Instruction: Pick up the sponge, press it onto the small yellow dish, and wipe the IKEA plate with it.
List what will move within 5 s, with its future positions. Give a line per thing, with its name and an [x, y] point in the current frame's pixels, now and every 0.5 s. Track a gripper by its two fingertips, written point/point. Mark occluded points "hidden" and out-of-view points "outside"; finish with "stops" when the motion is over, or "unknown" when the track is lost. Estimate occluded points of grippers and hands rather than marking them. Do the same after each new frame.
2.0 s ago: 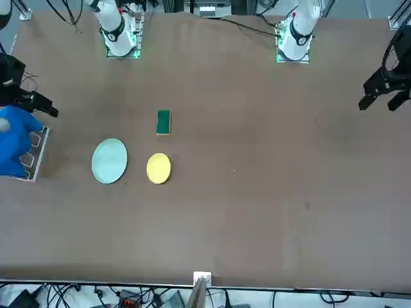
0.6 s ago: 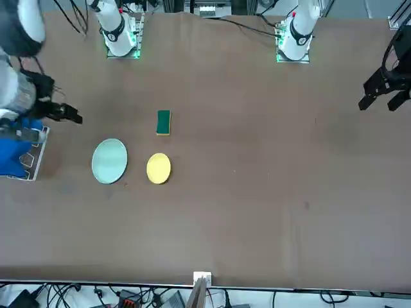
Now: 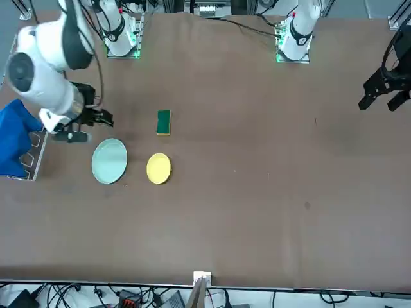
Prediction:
left gripper: [112, 126]/[112, 116] [136, 130]/[138, 121] [147, 131]/[155, 125] [158, 131]/[171, 130] [159, 130]/[175, 130] [157, 126]/[176, 127] [156, 122]/[174, 123] [156, 119]/[175, 119] [156, 119]/[175, 119] [158, 119]/[172, 120] [158, 120]/[171, 120]

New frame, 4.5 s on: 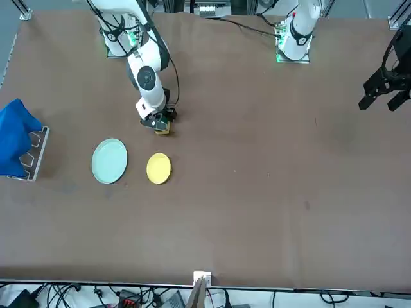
green and yellow sponge: [163, 123] [163, 123] [163, 123] [162, 124] [162, 125] [162, 126] [159, 134] [155, 144] [152, 153] [152, 160] [153, 162]
left gripper: [158, 119]/[172, 120] [158, 120]/[171, 120] [158, 120]/[170, 121] [158, 120]/[170, 122] [158, 121]/[170, 123] [158, 122]/[170, 124] [155, 130]/[166, 131] [150, 141]/[162, 140] [147, 150]/[159, 148] [149, 157]/[159, 153] [150, 159]/[161, 155]

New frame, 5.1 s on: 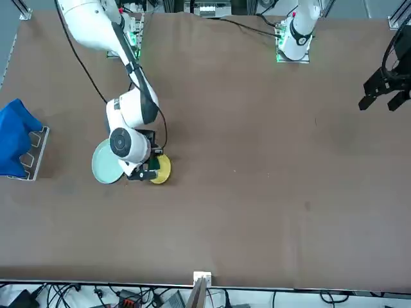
green and yellow sponge: [154, 162] [154, 162] [154, 163] [154, 166] [155, 168] [156, 168] [157, 170] stops
left gripper: [151, 159]/[161, 155] [151, 160]/[161, 155] [151, 160]/[161, 156] [151, 163]/[161, 158] [152, 165]/[162, 160] [153, 165]/[163, 160] [154, 167]/[164, 162] stops

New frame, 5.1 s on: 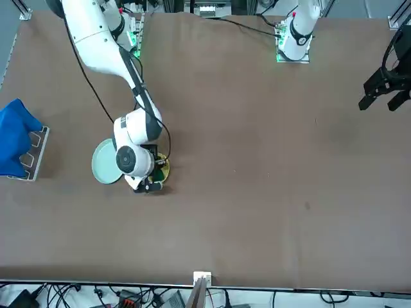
green and yellow sponge: [158, 173] [157, 173] [155, 174] [151, 166] [130, 162] [107, 160] [110, 159] [109, 159] [104, 161] [101, 165] [104, 170]
left gripper: [155, 169]/[165, 165] [153, 170]/[164, 166] [152, 171]/[162, 166] [148, 162]/[158, 157] [127, 158]/[136, 153] [106, 157]/[113, 151] [109, 156]/[115, 151] [108, 156]/[114, 151] [102, 158]/[109, 153] [100, 162]/[106, 158] [103, 167]/[110, 162]

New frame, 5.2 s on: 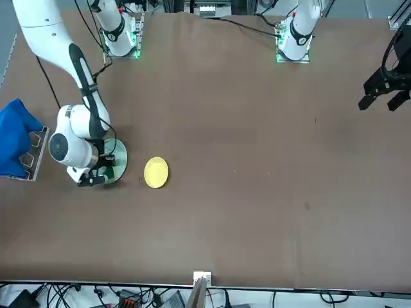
green and yellow sponge: [108, 171] [115, 168] [117, 163] [114, 155] [102, 158] [100, 166] [105, 169] [109, 169] [113, 168] [113, 163] [112, 158]
left gripper: [107, 168]/[114, 164] [113, 165]/[121, 160] [115, 159]/[122, 155] [112, 152]/[118, 147] [100, 155]/[107, 150] [99, 162]/[106, 157] [103, 166]/[111, 161] [107, 165]/[115, 160] [111, 164]/[120, 159] [112, 160]/[119, 155] [110, 155]/[117, 150]

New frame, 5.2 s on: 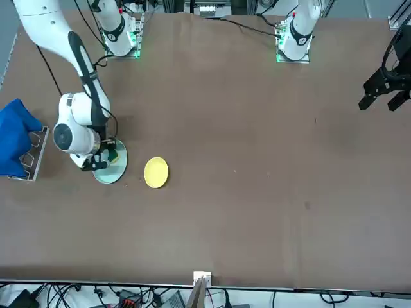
green and yellow sponge: [112, 155] [105, 162] [101, 165] [103, 164] [130, 147] [151, 136] [160, 128] [162, 122] [162, 119] stops
left gripper: [110, 152]/[116, 147] [103, 158]/[109, 153] [99, 162]/[106, 156] [101, 160]/[108, 154] [127, 144]/[137, 139] [147, 132]/[159, 129] [155, 124]/[168, 123] [158, 118]/[170, 117] [158, 115]/[170, 114] stops

